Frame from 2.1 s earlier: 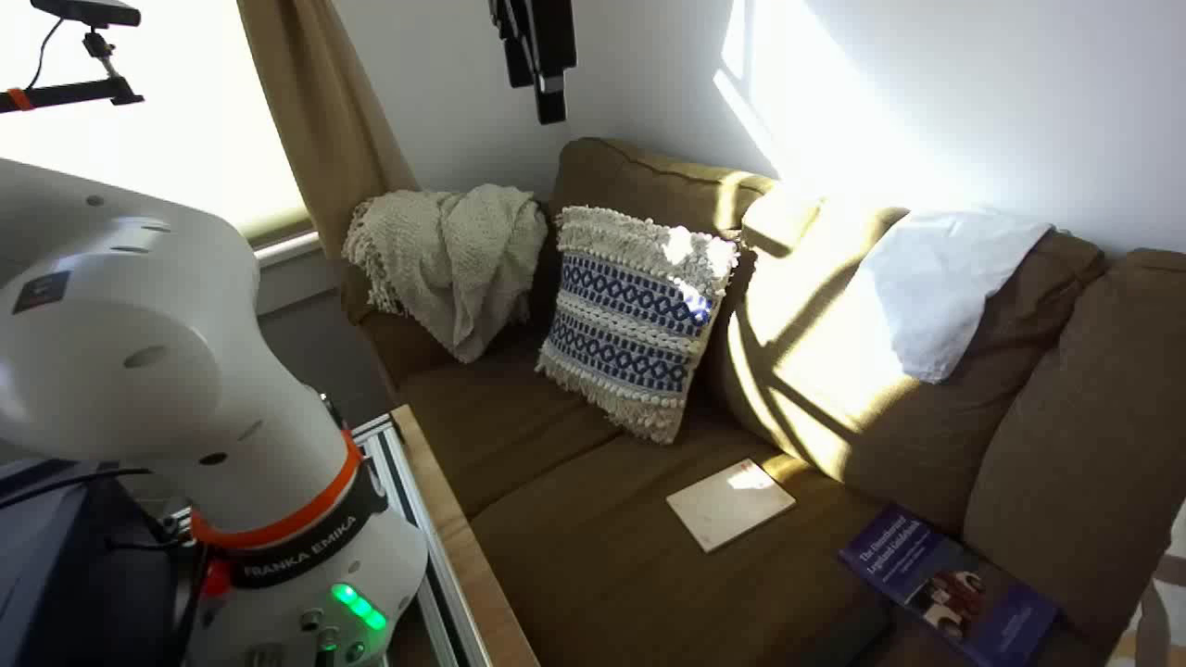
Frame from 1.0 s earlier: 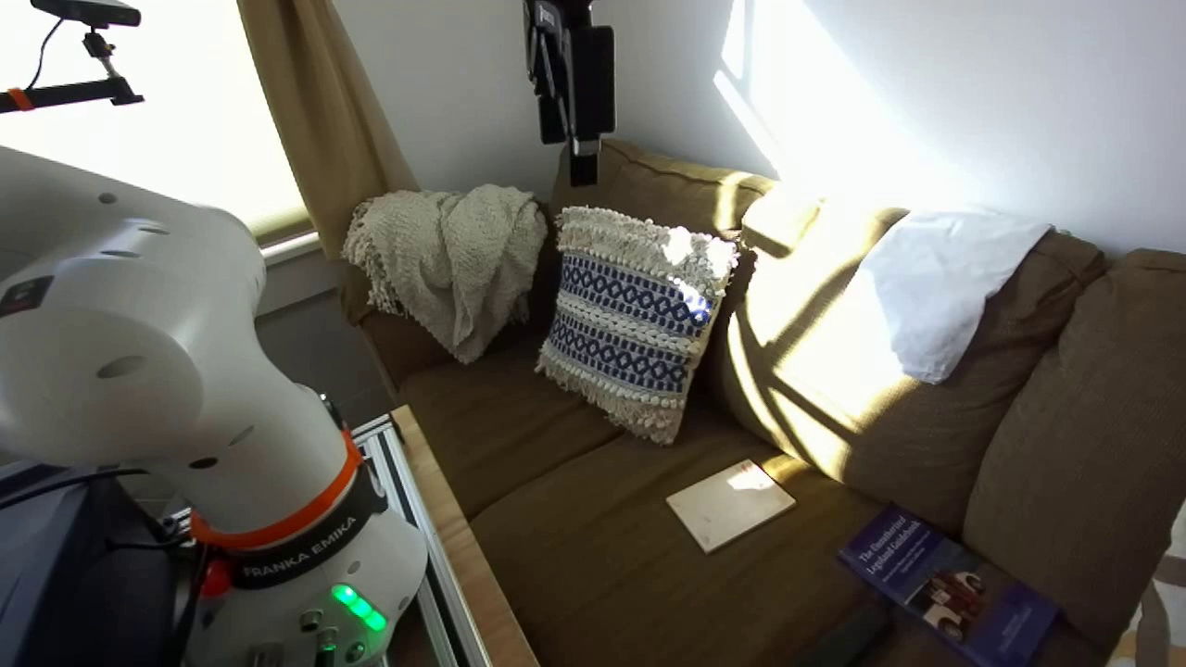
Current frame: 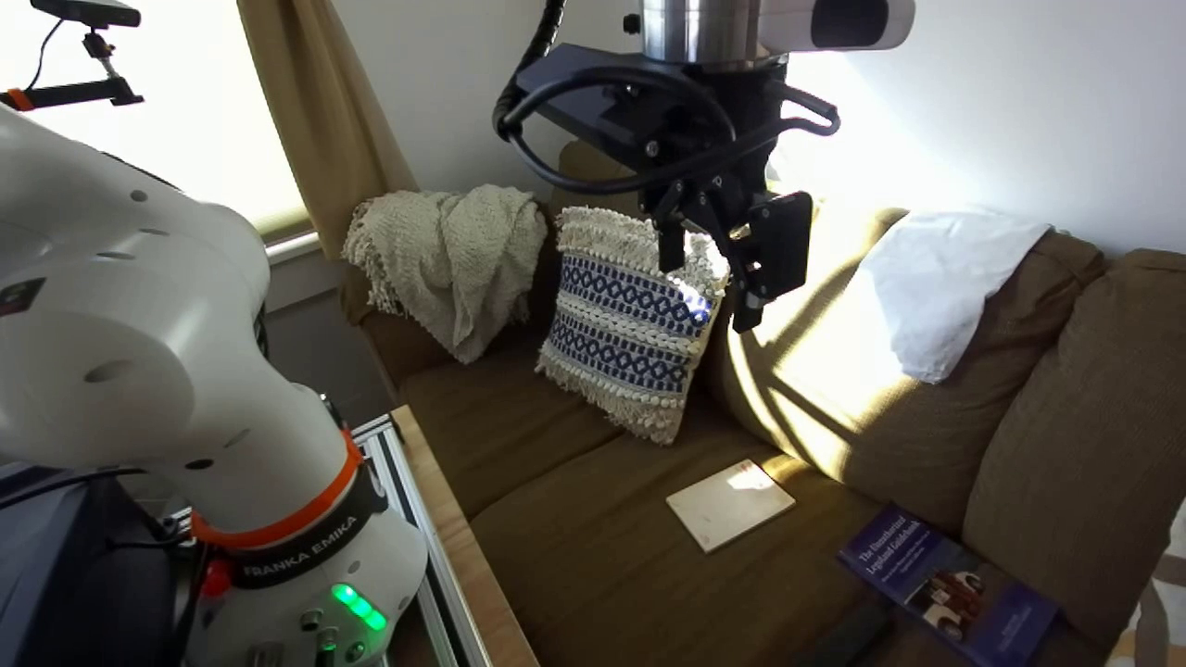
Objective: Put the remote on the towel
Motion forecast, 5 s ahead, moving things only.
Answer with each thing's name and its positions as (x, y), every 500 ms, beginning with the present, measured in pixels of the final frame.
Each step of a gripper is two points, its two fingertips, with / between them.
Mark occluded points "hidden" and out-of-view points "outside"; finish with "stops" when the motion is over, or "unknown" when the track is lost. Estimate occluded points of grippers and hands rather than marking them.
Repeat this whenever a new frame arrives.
gripper: (746, 327)/(675, 274) (737, 421)/(678, 353) (786, 528)/(724, 452) (815, 551)/(750, 475) (802, 619)/(745, 532) outside/(770, 615) outside/(792, 640) outside/(818, 633) outside/(825, 635) outside/(822, 634) outside/(837, 651)

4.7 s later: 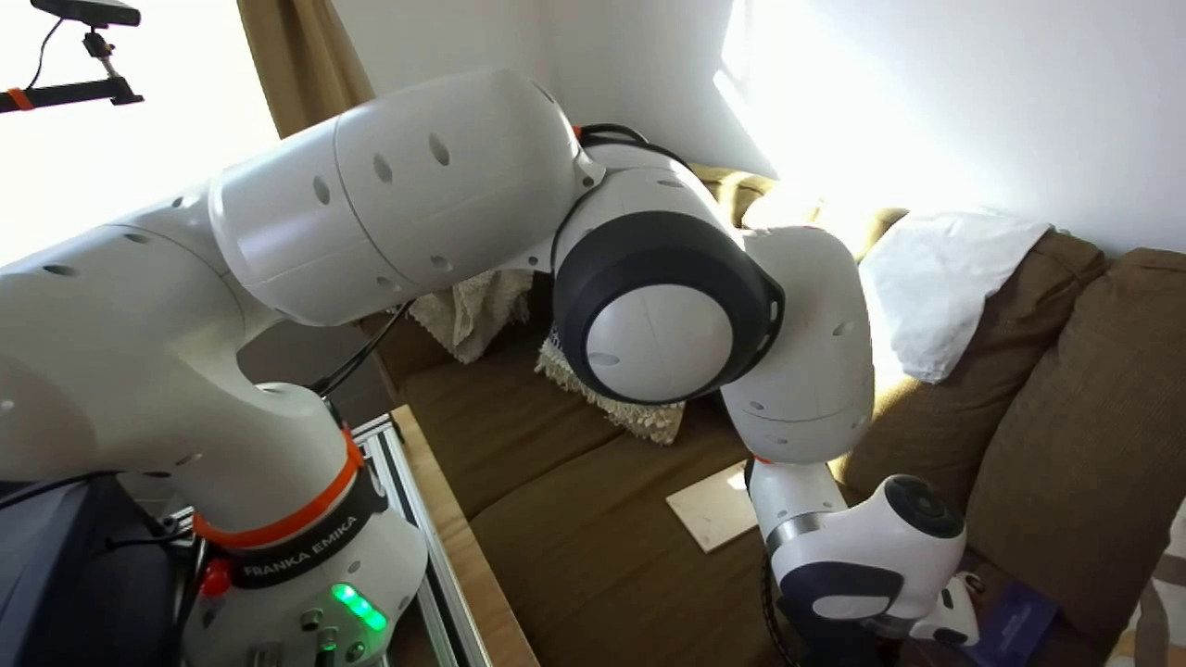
gripper: outside/(824, 636) outside/(841, 655) outside/(858, 649) (933, 592)/(897, 562) (908, 581)/(853, 536) outside/(829, 625) outside/(852, 655) outside/(853, 631) outside/(855, 630) (895, 665)/(863, 635) (938, 616)/(901, 588)

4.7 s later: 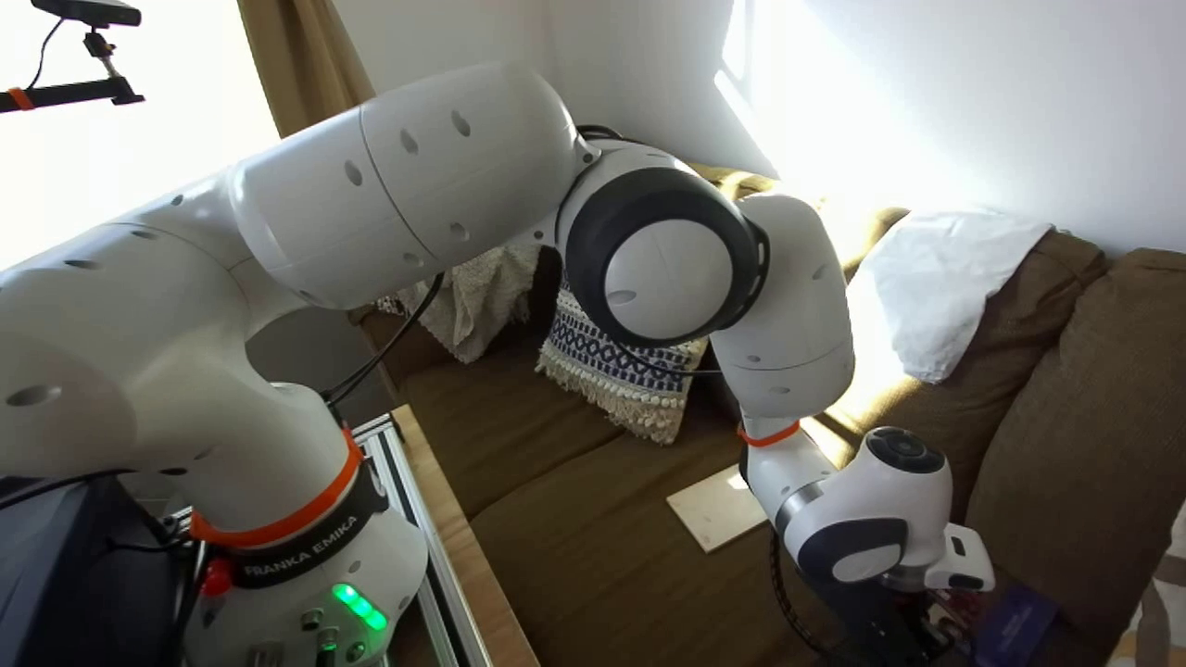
black remote: hidden hidden hidden (908, 538) (930, 440) (953, 342) (963, 301) (966, 267) (956, 250) stops
gripper: (907, 658)/(874, 628) (947, 580)/(909, 554) (939, 564)/(902, 539) (973, 501)/(933, 483) (990, 366)/(949, 356) (998, 277)/(956, 274) (997, 274)/(955, 271) (1006, 229)/(965, 227) (992, 218)/(953, 216) (987, 234)/(951, 231) (999, 237)/(951, 232)

